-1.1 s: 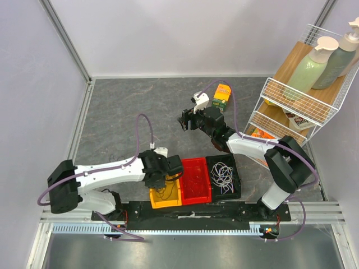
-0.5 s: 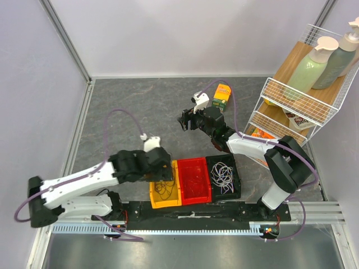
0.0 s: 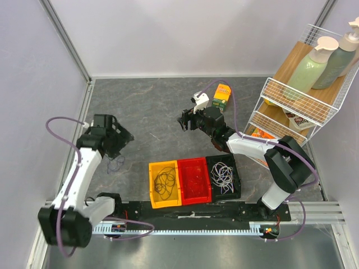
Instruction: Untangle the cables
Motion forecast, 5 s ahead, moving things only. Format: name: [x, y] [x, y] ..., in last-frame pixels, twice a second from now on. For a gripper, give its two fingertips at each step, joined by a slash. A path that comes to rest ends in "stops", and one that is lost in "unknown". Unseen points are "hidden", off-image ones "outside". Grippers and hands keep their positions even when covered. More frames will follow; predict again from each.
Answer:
thin dark purple cable: [116, 164] [116, 164] [116, 164] [117, 160] [136, 133] [142, 130] [145, 128] [143, 127] [137, 129] [118, 129] [118, 126]
robot's left gripper: [121, 152]/[132, 140] [120, 164]/[124, 150] [120, 163]/[122, 153] [120, 161]/[120, 161] [135, 138]/[135, 138] [146, 133]/[146, 133] [145, 132]/[145, 132] [144, 132]/[144, 132] [108, 129]/[108, 129] [100, 127]/[100, 127] [120, 128]/[120, 128]
robot's right gripper: [178, 119]/[190, 113] [178, 119]/[190, 113] [178, 119]/[190, 113] [178, 119]/[189, 113] [158, 131]/[166, 122] [151, 140]/[159, 130] [148, 144]/[154, 133] [151, 136]/[151, 136] [172, 123]/[172, 123] [159, 137]/[159, 137] [161, 146]/[166, 129]

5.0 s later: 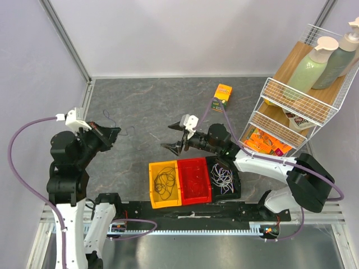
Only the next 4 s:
thin dark purple cable: [118, 126] [145, 134] [152, 156] [161, 175] [164, 180] stops
robot's left gripper: [119, 127]/[119, 127] [138, 135]/[138, 135] [149, 157]/[149, 157] [150, 169]/[150, 169] [162, 187]/[162, 187] [164, 187]/[170, 186] [160, 179]/[169, 178] [152, 172]/[164, 171] [155, 157]/[165, 159]
robot's right gripper: [162, 144]/[168, 127] [179, 122]/[192, 114] [182, 118]/[196, 112] [182, 119]/[195, 112] [182, 119]/[195, 112] [182, 119]/[196, 112] [182, 120]/[195, 113] [181, 121]/[194, 113] [186, 118]/[204, 110]

